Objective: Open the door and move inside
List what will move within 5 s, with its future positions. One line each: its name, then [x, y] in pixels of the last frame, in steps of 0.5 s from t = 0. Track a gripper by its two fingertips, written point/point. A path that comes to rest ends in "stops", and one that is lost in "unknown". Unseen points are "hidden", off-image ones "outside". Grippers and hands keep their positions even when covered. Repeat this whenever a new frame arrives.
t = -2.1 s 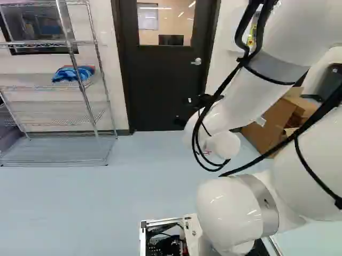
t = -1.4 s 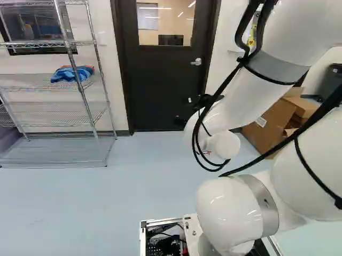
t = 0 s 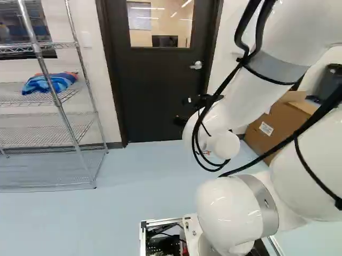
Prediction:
dark door with window: [158, 70] [149, 72] [140, 74] [136, 76] [134, 78] [131, 81] [128, 83] [127, 85] stops
robot's right gripper: [177, 116]/[200, 115] [177, 116]/[200, 115] [177, 116]/[200, 115] [177, 116]/[200, 115] [177, 116]/[200, 115] [177, 116]/[200, 115] [177, 116]/[200, 115] [177, 116]/[200, 115] [177, 116]/[200, 115] [176, 109]/[199, 108] [176, 99]/[198, 99]

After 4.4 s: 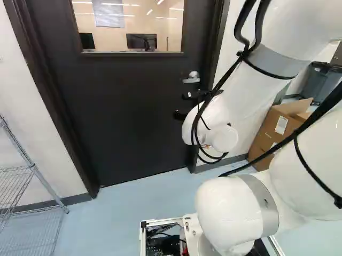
robot's right gripper: [177, 110]/[200, 109] [176, 101]/[198, 101] [175, 93]/[197, 92] [173, 84]/[195, 84] [171, 76]/[193, 76] [170, 75]/[191, 75] [169, 81]/[189, 80] [169, 86]/[189, 86] [169, 91]/[188, 91] [171, 90]/[190, 91] [173, 87]/[191, 90]

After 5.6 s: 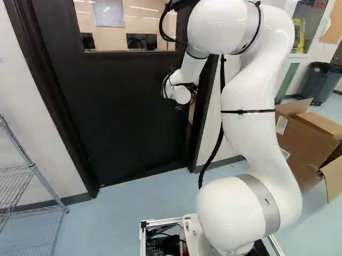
dark door with window: [123, 83] [122, 82] [121, 82] [120, 82] [119, 81] [117, 80] [115, 79] [112, 79] stops
robot's right gripper: [170, 85]/[187, 88] [166, 83]/[183, 86] [163, 82]/[179, 85] [158, 84]/[175, 86] [145, 86]/[162, 84] [139, 85]/[155, 82] [136, 84]/[152, 81] [138, 86]/[155, 82] [141, 88]/[158, 84] [145, 90]/[162, 86] [150, 92]/[168, 88]

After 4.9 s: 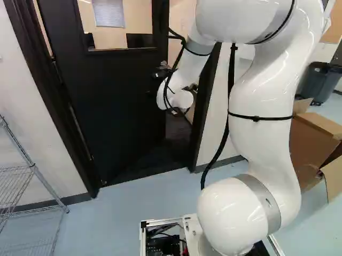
dark door with window: [111, 78] [111, 78] [111, 78] [111, 78] [111, 78] [111, 78] [111, 79] [117, 80] [133, 81] [152, 82] [165, 84]
robot's right gripper: [149, 92]/[167, 88] [154, 94]/[173, 90] [163, 95]/[182, 93] [172, 96]/[193, 95] [181, 98]/[202, 98] [186, 99]/[208, 100] stops

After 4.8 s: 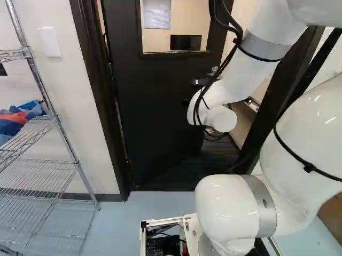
dark door with window: [164, 83] [167, 85] [170, 88] [170, 88] [170, 88] [170, 88] [170, 88] [167, 87] [161, 85] [155, 83] [149, 82]
robot's right gripper: [186, 99]/[208, 100] [186, 99]/[208, 100] [186, 99]/[208, 100] [186, 99]/[208, 100] [187, 98]/[209, 100] [185, 96]/[206, 99] [179, 94]/[200, 97] [173, 92]/[193, 95] [167, 91]/[186, 93] [161, 89]/[180, 91] [155, 88]/[174, 89]

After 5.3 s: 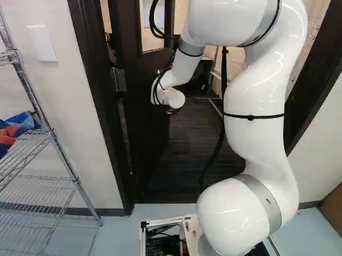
dark door with window: [145, 82] [141, 81] [138, 81] [133, 81] [127, 81] [122, 81] stops
robot's right gripper: [153, 88]/[171, 89] [148, 88]/[167, 88] [143, 88]/[162, 87] [139, 88]/[157, 86] [136, 88]/[154, 85] [136, 88]/[154, 85] [139, 87]/[157, 85] [146, 87]/[164, 86] [153, 87]/[171, 86] [160, 87]/[178, 86] [167, 88]/[185, 88]

